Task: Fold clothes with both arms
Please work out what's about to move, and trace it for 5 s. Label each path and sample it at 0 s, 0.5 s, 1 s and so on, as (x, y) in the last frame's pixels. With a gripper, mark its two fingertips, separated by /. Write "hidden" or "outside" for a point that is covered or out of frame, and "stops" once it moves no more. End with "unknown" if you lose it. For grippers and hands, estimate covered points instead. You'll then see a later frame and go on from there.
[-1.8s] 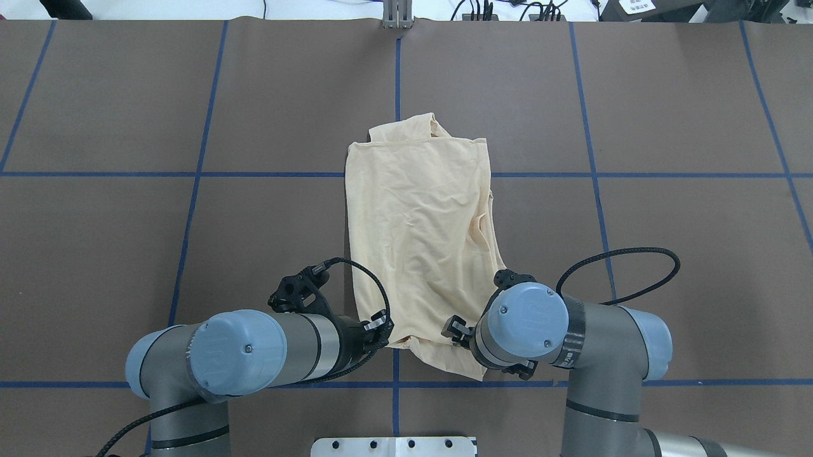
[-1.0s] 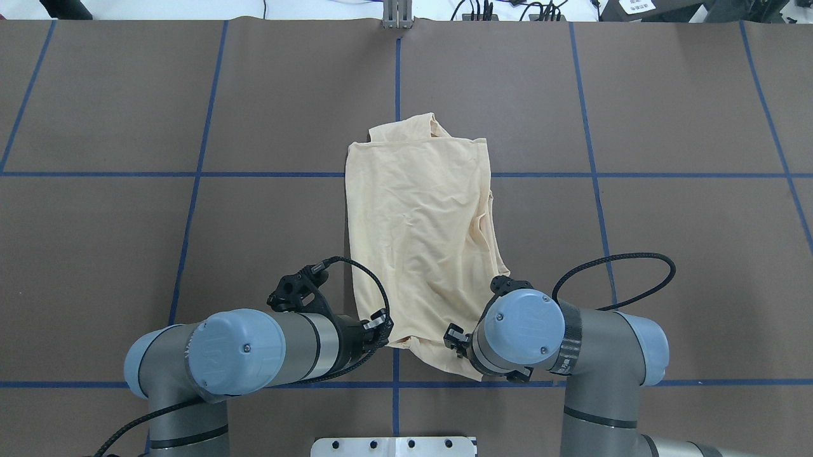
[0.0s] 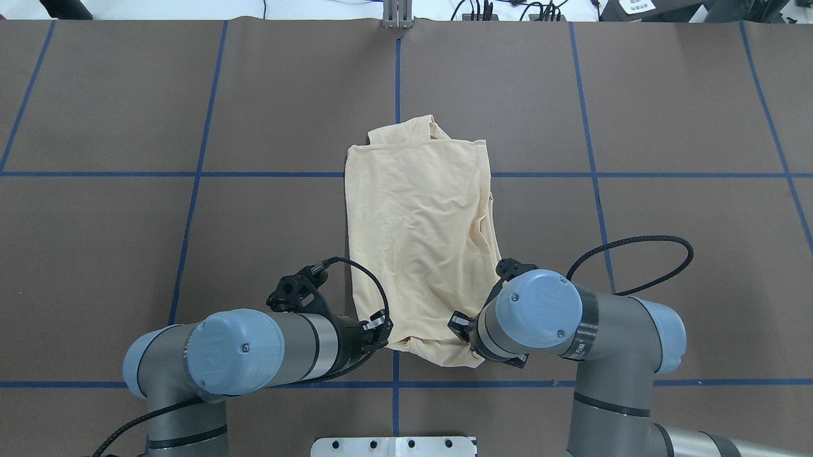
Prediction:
cream shirt: (423, 241) (423, 261) (423, 271) (422, 252) (421, 232) (419, 212) (419, 207) stops
robot's left gripper: (383, 340)/(384, 339) (382, 356)/(383, 355) (384, 369)/(385, 369) (376, 294)/(378, 293) (372, 186)/(373, 185) (356, 170)/(358, 169) (362, 164)/(364, 163) (336, 157)/(365, 135) (296, 151)/(334, 125) (272, 151)/(311, 129) (221, 152)/(263, 137)
robot's right gripper: (476, 347)/(477, 348) (473, 379)/(474, 380) (477, 381)/(478, 381) (490, 277)/(491, 277) (461, 193)/(463, 194) (449, 160)/(450, 160) (449, 156)/(450, 157) (437, 143)/(454, 153) (405, 158)/(447, 177) (409, 177)/(454, 181) (463, 129)/(508, 126)

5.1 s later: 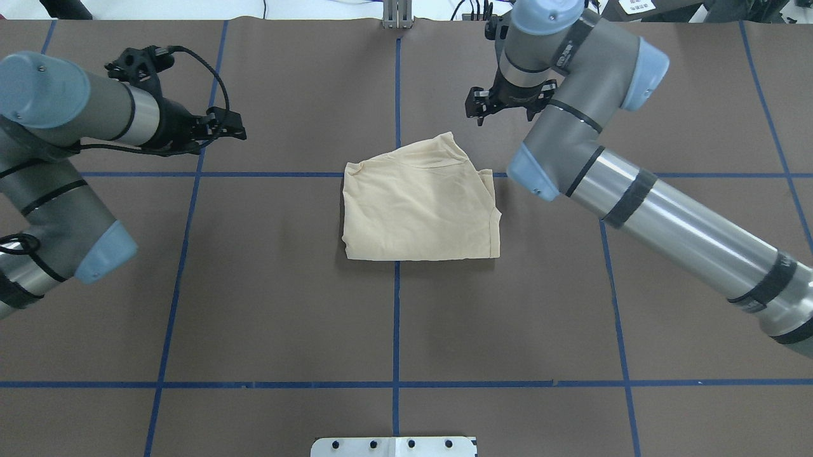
robot's left gripper: (201, 148)/(243, 135) (73, 108)/(121, 108) outside outside outside outside outside outside outside outside outside
robot's right gripper: (481, 123)/(527, 118) (589, 116)/(635, 107) (692, 144)/(743, 136) (789, 155)/outside outside outside outside outside outside outside outside

